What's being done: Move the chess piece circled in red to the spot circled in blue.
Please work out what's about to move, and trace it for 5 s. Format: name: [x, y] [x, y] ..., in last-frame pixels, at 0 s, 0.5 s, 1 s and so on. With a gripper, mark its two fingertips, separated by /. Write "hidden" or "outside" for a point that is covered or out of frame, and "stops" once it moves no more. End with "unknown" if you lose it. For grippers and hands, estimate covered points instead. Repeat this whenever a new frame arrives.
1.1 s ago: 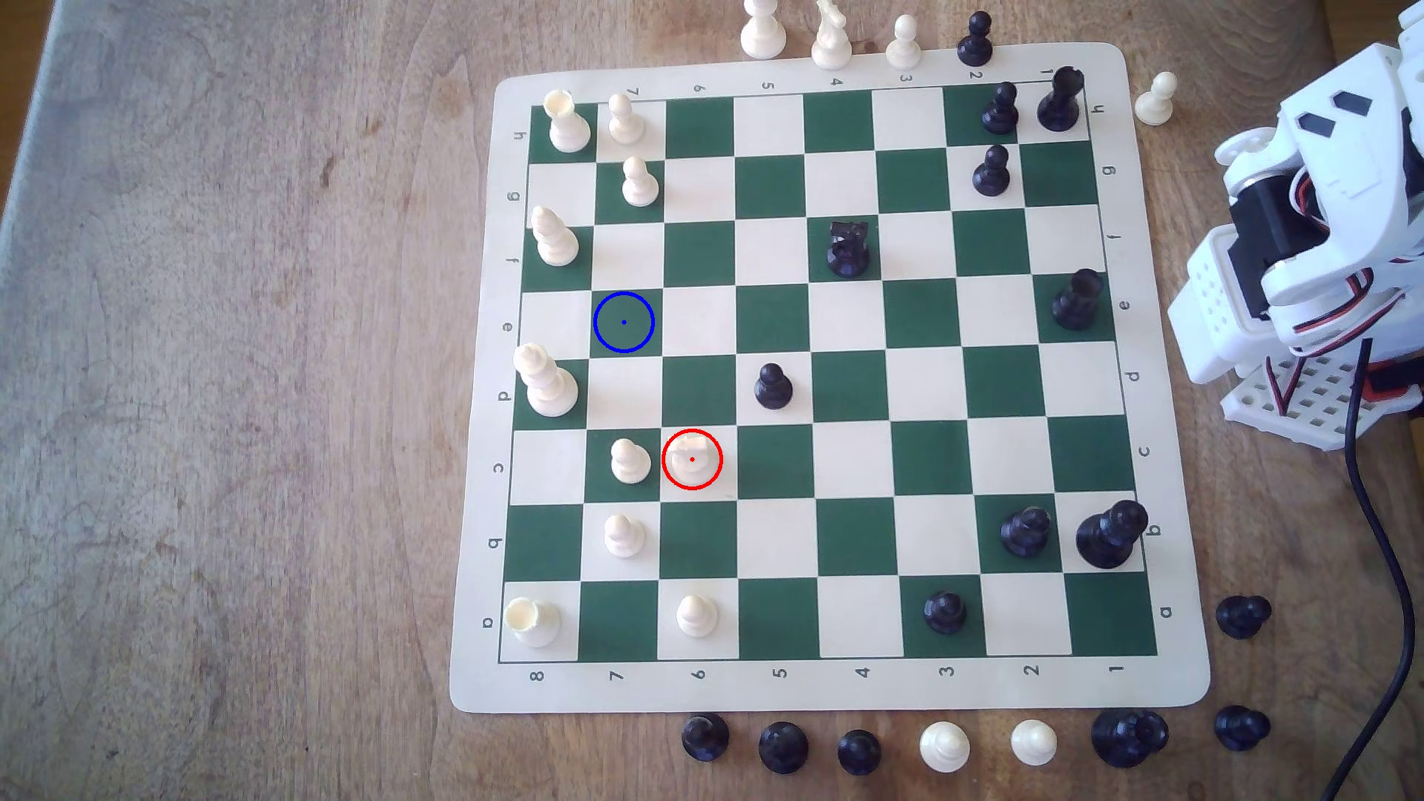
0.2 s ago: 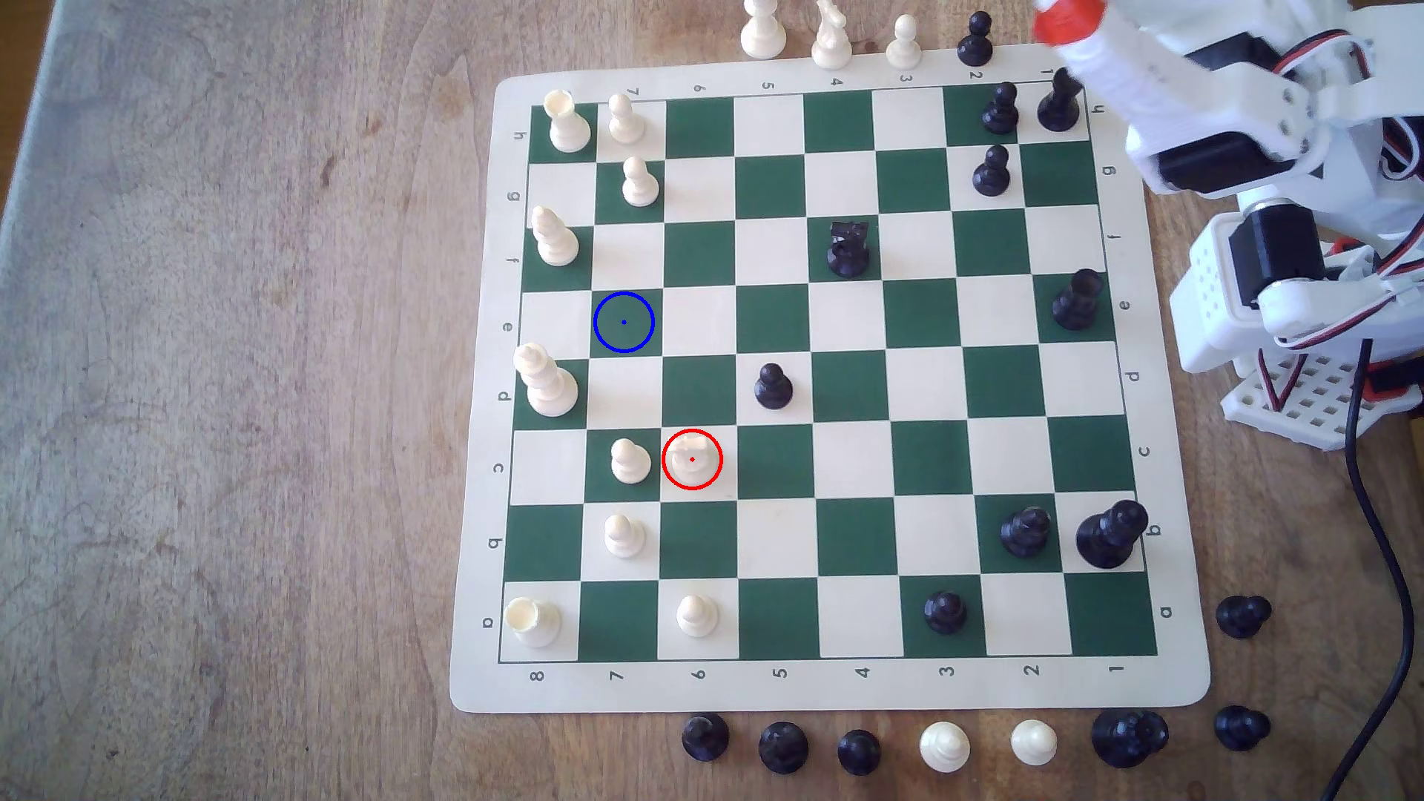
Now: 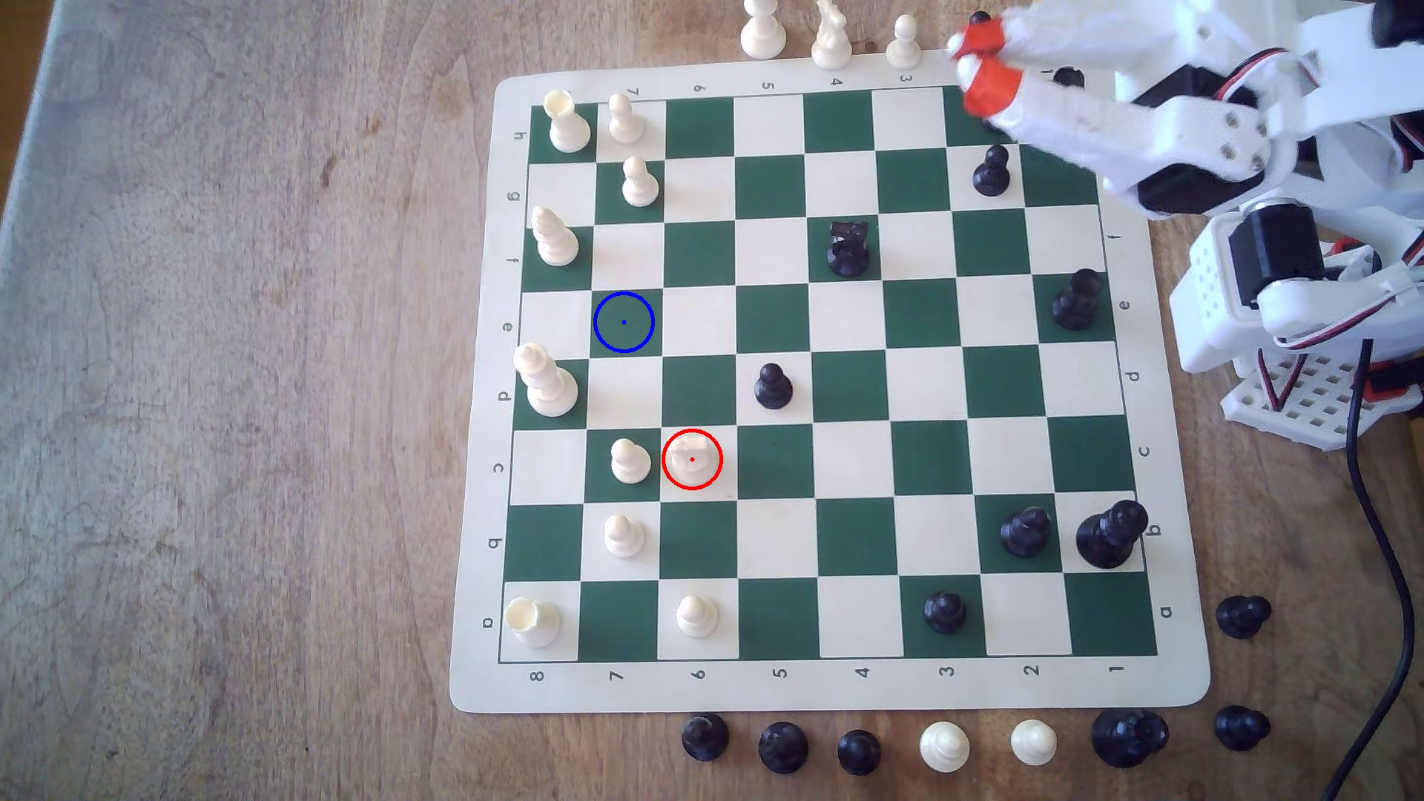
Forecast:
white knight chess piece: [692, 458] [692, 458] [692, 458] [692, 458] [692, 458] [692, 458] [692, 458] [692, 458] [692, 458] [674, 412] [630, 312]
gripper: [924, 72]/[924, 73] [825, 204]/[826, 209] [768, 284]/[776, 315] [745, 373]/[758, 411] [687, 377]/[695, 418] [689, 404]/[696, 446] [669, 420]/[674, 461] [676, 437]/[680, 466] [679, 451]/[680, 457] [666, 418]/[667, 424] [627, 300]/[627, 306]

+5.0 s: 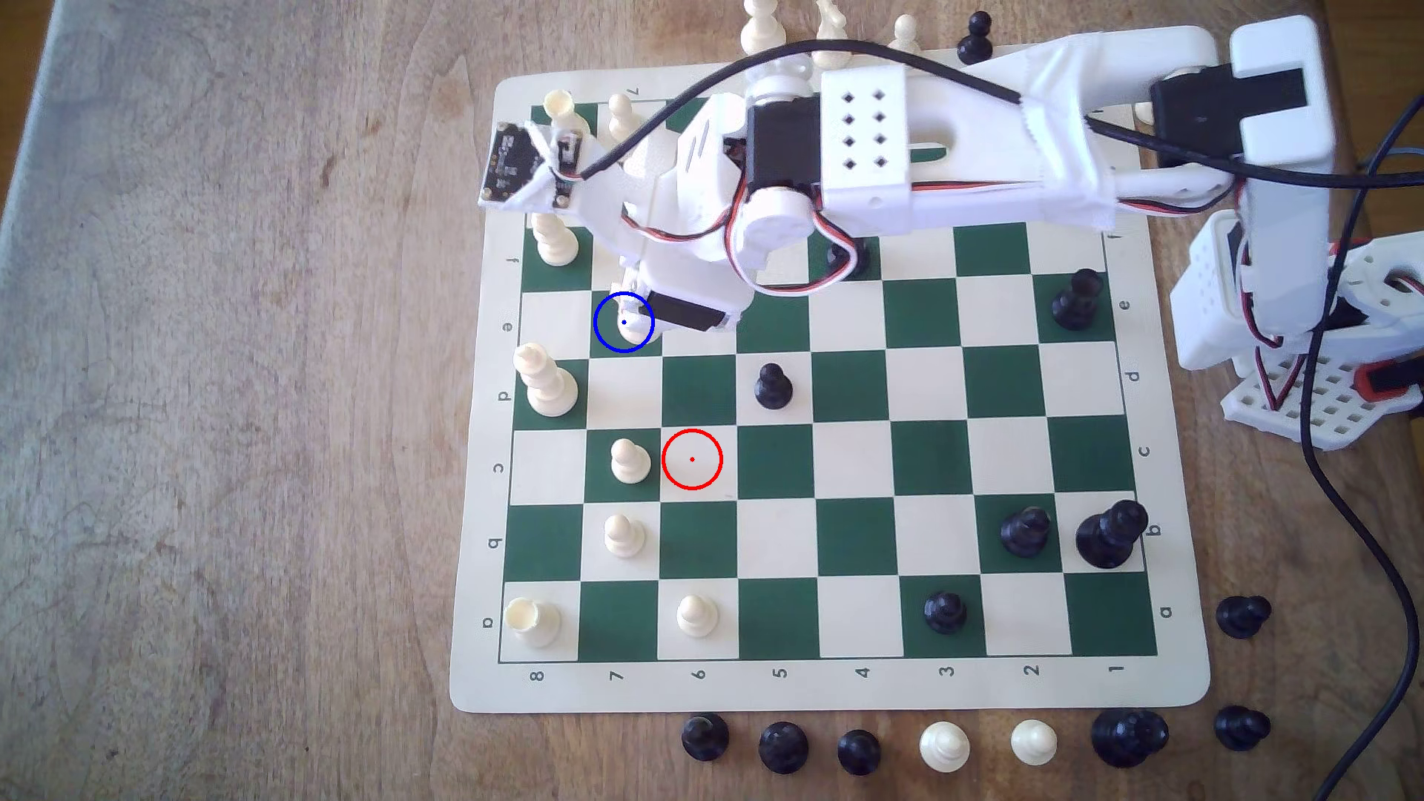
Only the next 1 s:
gripper: [627, 300]/[627, 306] [600, 290]/[600, 296] [605, 293]/[605, 299]

